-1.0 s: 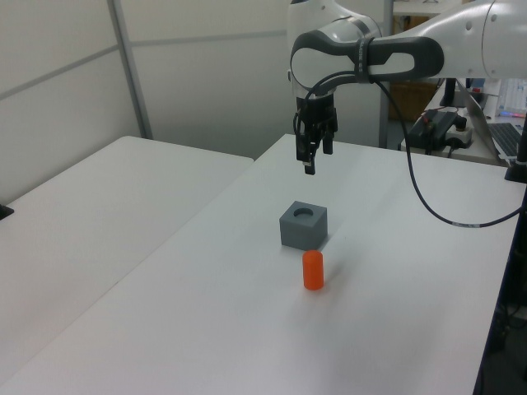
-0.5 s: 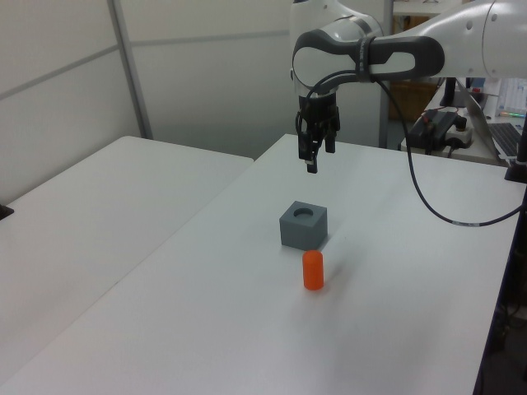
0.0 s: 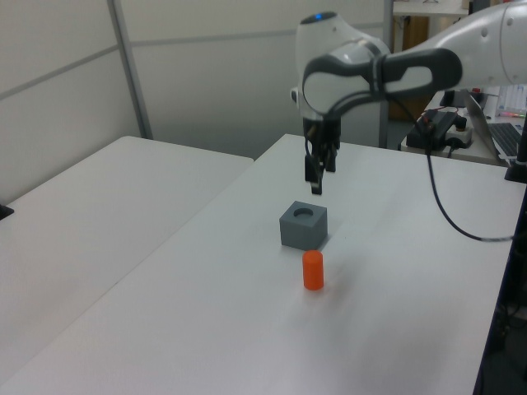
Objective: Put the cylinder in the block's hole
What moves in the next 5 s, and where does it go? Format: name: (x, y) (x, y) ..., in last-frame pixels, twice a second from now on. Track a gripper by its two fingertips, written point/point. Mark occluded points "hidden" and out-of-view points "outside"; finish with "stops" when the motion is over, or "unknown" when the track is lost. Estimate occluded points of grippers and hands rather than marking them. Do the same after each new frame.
orange cylinder: (313, 270) (313, 270) (313, 270) (308, 270) (305, 216) (306, 197) (307, 201) (304, 205) stops
gripper: (330, 174)/(317, 195) (331, 224)/(325, 248) (320, 253)/(316, 278) (311, 256)/(309, 270) (301, 195)/(294, 206) (314, 184)/(306, 194) (314, 190)/(306, 200) (317, 171)/(302, 188) (322, 154)/(308, 171) (328, 157)/(314, 176) (327, 158)/(313, 177)

